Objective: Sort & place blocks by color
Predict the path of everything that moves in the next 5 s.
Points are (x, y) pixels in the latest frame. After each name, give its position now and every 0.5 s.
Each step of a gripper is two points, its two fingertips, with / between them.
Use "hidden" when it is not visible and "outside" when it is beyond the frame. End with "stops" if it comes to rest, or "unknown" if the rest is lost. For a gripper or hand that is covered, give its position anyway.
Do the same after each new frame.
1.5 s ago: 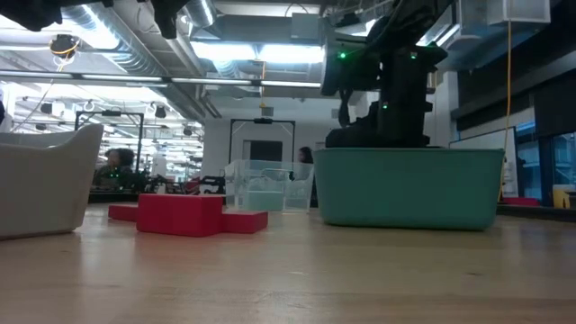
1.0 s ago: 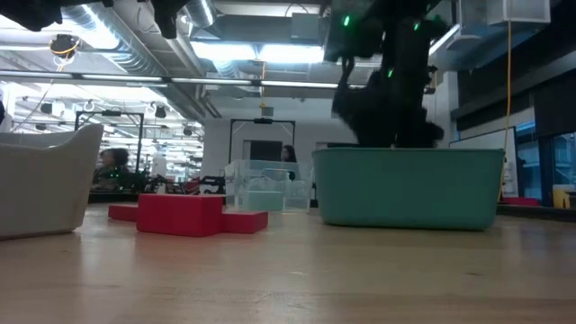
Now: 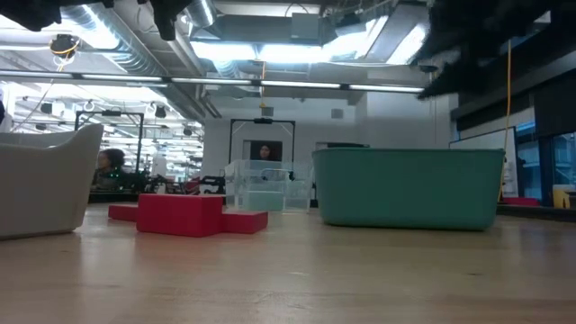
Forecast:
robot's right gripper: (410, 61)/(419, 94) (390, 14)/(388, 53) (385, 13)/(387, 53) (372, 108)/(394, 118) (378, 191)/(402, 189) (377, 215)/(401, 213) (380, 216)/(399, 214) (385, 216)/(395, 215) (384, 213)/(394, 212) (364, 129)/(372, 133) (375, 14)/(380, 28)

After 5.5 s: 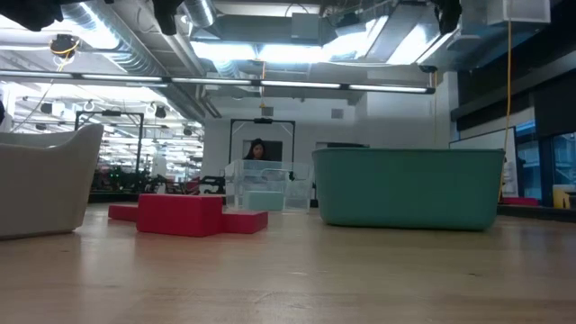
robot's right gripper: outside outside outside (395, 132)/(396, 137) (395, 193)/(399, 194) (399, 212)/(404, 213) (399, 212)/(405, 213) (399, 212)/(406, 214) (390, 191)/(395, 192) (410, 87)/(414, 106) outside

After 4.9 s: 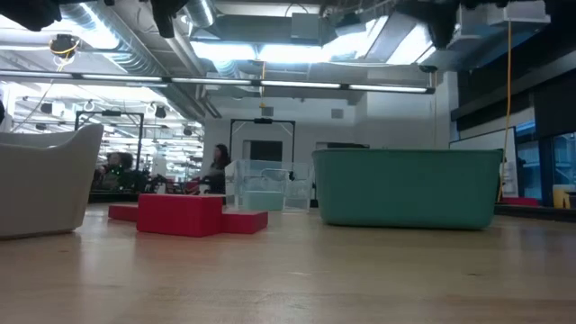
blue block: hidden hidden hidden hidden hidden hidden hidden (401, 118) (355, 29) hidden hidden
robot's right gripper: outside/(394, 2) outside outside (411, 120)/(430, 131) (410, 193)/(425, 193) (417, 216)/(428, 214) (423, 219)/(429, 218) (407, 148)/(414, 154) outside/(344, 10) outside outside

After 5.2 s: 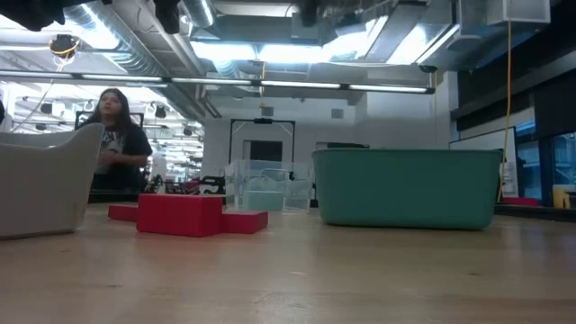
white plastic bin: (43, 184) (43, 184) (43, 184) (39, 179) (36, 171) (38, 158) stops
blue block: hidden hidden (18, 95) (19, 135) (20, 167) hidden hidden hidden hidden hidden hidden
robot's left gripper: outside outside outside outside outside outside outside (221, 3)/outside (231, 32)/(226, 10) (198, 101)/(182, 84) (175, 191)/(151, 180)
robot's right gripper: outside outside outside/(30, 94) outside/(33, 117) outside/(43, 136) outside/(33, 84) (232, 3)/(235, 34) (363, 6)/(357, 44) outside outside outside

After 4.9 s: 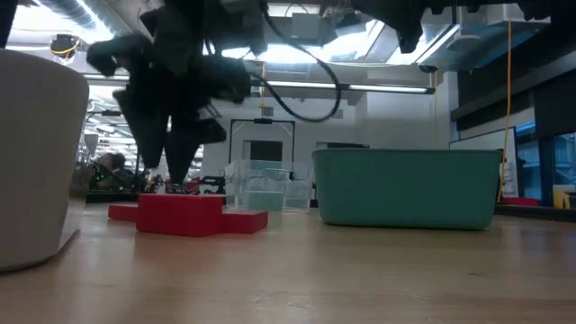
flat red block: (144, 213) (144, 213) (144, 213) (144, 213) (144, 213) (144, 213) (145, 213) (150, 207) (171, 165) (200, 70) hidden
robot's left gripper: (178, 180)/(155, 167) (175, 205)/(147, 201) (174, 205)/(144, 203) (178, 209)/(149, 210) (174, 209)/(146, 209) (171, 220)/(143, 222) (169, 219)/(156, 221) (171, 217)/(159, 218) (198, 170)/(190, 170) (237, 68)/(237, 63) outside
robot's right gripper: outside outside/(351, 1) outside/(351, 1) outside/(351, 1) outside/(351, 0) outside outside outside outside outside outside

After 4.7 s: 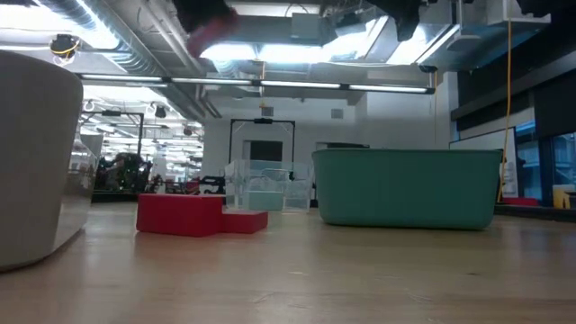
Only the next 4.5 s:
white plastic bin: (41, 159) (41, 159) (41, 159) (41, 159) (41, 159) (41, 159) (41, 159) (41, 159) (41, 159) (44, 131)
robot's left gripper: (232, 27)/(231, 18) outside outside outside outside outside outside (45, 137)/outside (68, 183)/(1, 179) (57, 210)/outside

